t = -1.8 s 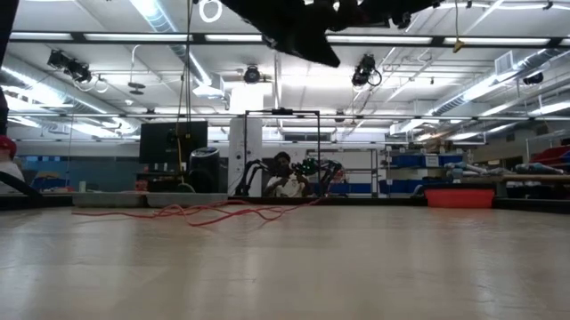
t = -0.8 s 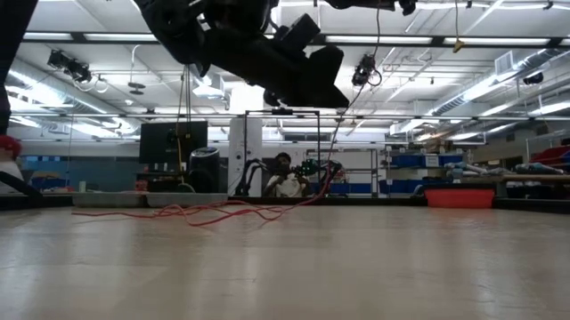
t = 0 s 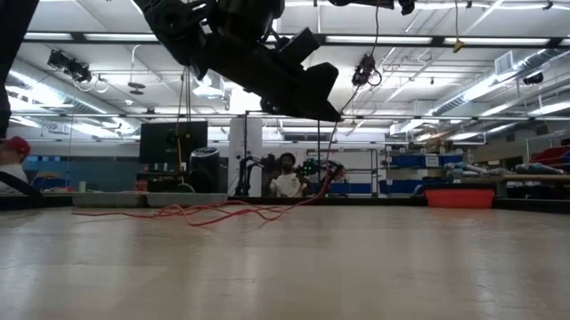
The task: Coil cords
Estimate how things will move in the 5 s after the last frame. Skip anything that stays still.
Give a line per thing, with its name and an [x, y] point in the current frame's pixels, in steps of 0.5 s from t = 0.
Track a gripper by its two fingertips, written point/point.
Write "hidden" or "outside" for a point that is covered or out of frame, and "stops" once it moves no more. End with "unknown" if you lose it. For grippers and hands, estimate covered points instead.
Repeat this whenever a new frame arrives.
red cord: [267, 203] [267, 203] [267, 203] [239, 203] [223, 200] [219, 197] [221, 192] [224, 188] [227, 193] stops
black spool: hidden hidden hidden hidden [343, 7] [366, 52] [373, 84] [353, 99] [326, 76] [314, 31] [328, 5]
robot's left gripper: [335, 119]/[340, 119] [335, 123]/[340, 123] [336, 124]/[340, 124] [312, 119]/[312, 119] [265, 89]/[265, 89] [261, 70]/[261, 70] [279, 51]/[279, 51] [299, 8]/[299, 8] [317, 19]/[317, 19] [323, 44]/[323, 44] [310, 64]/[310, 64]
robot's right gripper: outside outside outside outside [352, 23]/[352, 23] [372, 63]/[372, 63] [390, 91]/[390, 91] [365, 106]/[365, 106] [332, 84]/[332, 84] [322, 48]/[322, 48] [332, 9]/[332, 9]

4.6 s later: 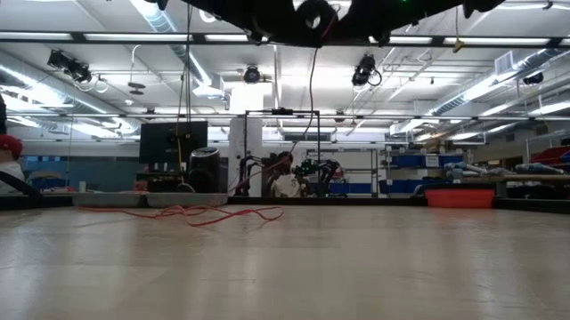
red cord: [230, 197] [227, 197] [224, 197] [224, 197] [224, 197] [223, 197] [222, 197] [221, 196] [229, 194] [248, 188] [334, 200]
black spool: [315, 20] [331, 2] [350, 44] [322, 77] [313, 68] [312, 48] [325, 46] [339, 45] [346, 47] [355, 70] [351, 65]
robot's left gripper: [323, 44]/[323, 44] [302, 71]/[302, 71] [305, 58]/[305, 58] [313, 41]/[313, 41] [318, 54]/[322, 55] [323, 53]/[328, 53] [337, 73]/[340, 75] [333, 75]/[336, 77] [323, 86]/[326, 89] [333, 44]/[336, 47] outside
robot's right gripper: [323, 37]/[323, 37] [338, 10]/[338, 10] [359, 62]/[359, 62] [333, 89]/[333, 89] [324, 79]/[324, 79] [320, 60]/[320, 60] [330, 42]/[330, 42] [350, 57]/[350, 57] [353, 54]/[353, 54] [367, 76]/[367, 76] [361, 69]/[361, 69]

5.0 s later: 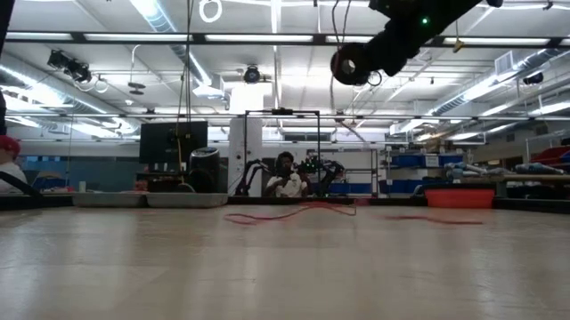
red cord: [334, 200] [298, 203] [296, 203] [293, 203] [295, 203] [297, 203] [299, 203] [298, 203] [299, 203] [303, 203] [306, 203]
black spool: [351, 65] [340, 45] [341, 48] [342, 50] [344, 55] [330, 59] [326, 43] [325, 37] [332, 31] [344, 23] [350, 17]
robot's left gripper: outside outside [357, 33]/[358, 32] [338, 55]/[338, 55] [343, 46]/[343, 46] [356, 37]/[356, 37] [361, 60]/[361, 60] [345, 88]/[345, 88] [333, 97]/[333, 99] [360, 60]/[361, 61] [345, 73]/[346, 74]
robot's right gripper: [361, 69]/[361, 69] [350, 53]/[350, 53] [352, 56]/[352, 56] [353, 56]/[353, 56] [353, 59]/[354, 59] [340, 67]/[340, 67] [330, 54]/[330, 54] [330, 50]/[330, 50] [348, 40]/[348, 40] [354, 30]/[354, 30] [358, 32]/[358, 32]

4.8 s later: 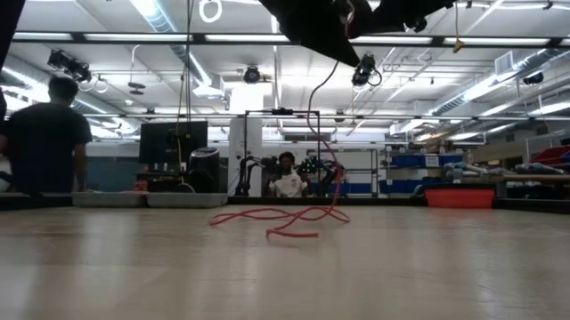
red cord: [305, 203] [308, 203] [311, 203] [313, 203] [313, 203] [313, 203] [322, 204] [333, 206] [343, 206] stops
black spool: [351, 18] [350, 15] [348, 12] [343, 12] [333, 15] [346, 12] [366, 18] [381, 22] [374, 10] [363, 1] hidden
robot's left gripper: [355, 62]/[356, 63] [340, 76]/[340, 77] [325, 74]/[325, 74] [361, 60]/[361, 60] [355, 71]/[355, 71] [336, 85]/[336, 85] [339, 76]/[339, 77] [302, 44]/[303, 47] [359, 25]/[363, 20] [361, 39]/[366, 32] [362, 39]/[369, 29]
robot's right gripper: [357, 31]/[357, 31] [359, 36]/[359, 36] [358, 31]/[358, 31] [342, 25]/[342, 25] [335, 40]/[335, 40] [355, 22]/[355, 22] [376, 36]/[376, 36] [391, 40]/[391, 40] [385, 16]/[385, 16] [367, 0]/[367, 0] outside

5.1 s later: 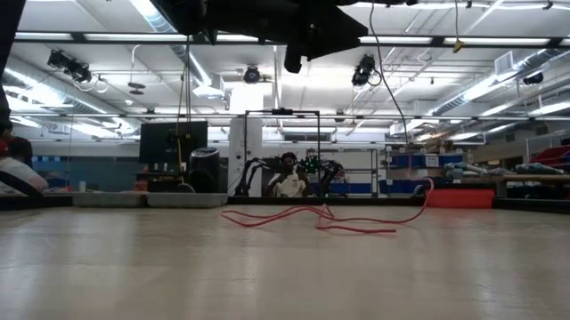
black spool: hidden hidden hidden hidden hidden [344, 20] [348, 47] [350, 39] [346, 14] [346, 5] [344, 2]
robot's left gripper: [360, 42]/[367, 32] [362, 39]/[369, 29] [362, 29]/[369, 18] [363, 30]/[363, 29] [348, 56]/[348, 56] [325, 38]/[325, 38] [330, 21]/[335, 20] [338, 46]/[342, 42] [356, 78]/[362, 75] [367, 82]/[377, 78] [365, 75]/[374, 71]
robot's right gripper: outside outside outside outside [346, 2]/[346, 2] [354, 31]/[354, 31] [358, 55]/[358, 55] [359, 48]/[359, 48] [356, 22]/[356, 22] [354, 14]/[355, 14] [353, 10]/[353, 10]

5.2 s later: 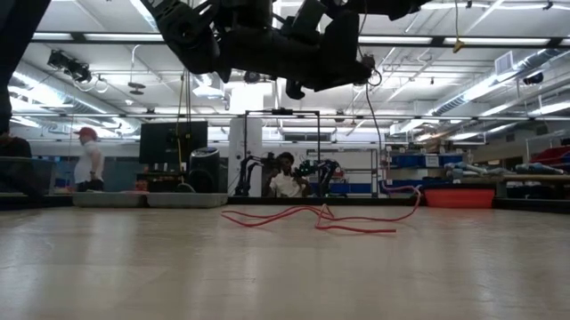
red cord: [340, 204] [339, 204] [329, 203] [330, 203] [333, 202] stops
black spool: [343, 2] [344, 2] [351, 17] [350, 32] [347, 31] [346, 24] [346, 17] [346, 8] [347, 10] [349, 8] [350, 4]
robot's left gripper: [367, 75]/[371, 73] [357, 83]/[357, 83] [322, 61]/[322, 61] [329, 20]/[329, 20] [360, 15]/[360, 15] [366, 12]/[371, 12] [363, 30]/[367, 29] [366, 39]/[367, 39] [364, 58]/[366, 57] [365, 58]/[368, 56] [371, 42]/[377, 36]
robot's right gripper: [352, 9]/[352, 9] [355, 6]/[355, 6] [361, 18]/[361, 18] [361, 43]/[361, 43] [358, 37]/[358, 37] [356, 28]/[356, 28] [357, 23]/[357, 23] [356, 17]/[356, 17] [358, 20]/[358, 20] [358, 18]/[358, 18] [357, 13]/[357, 13]

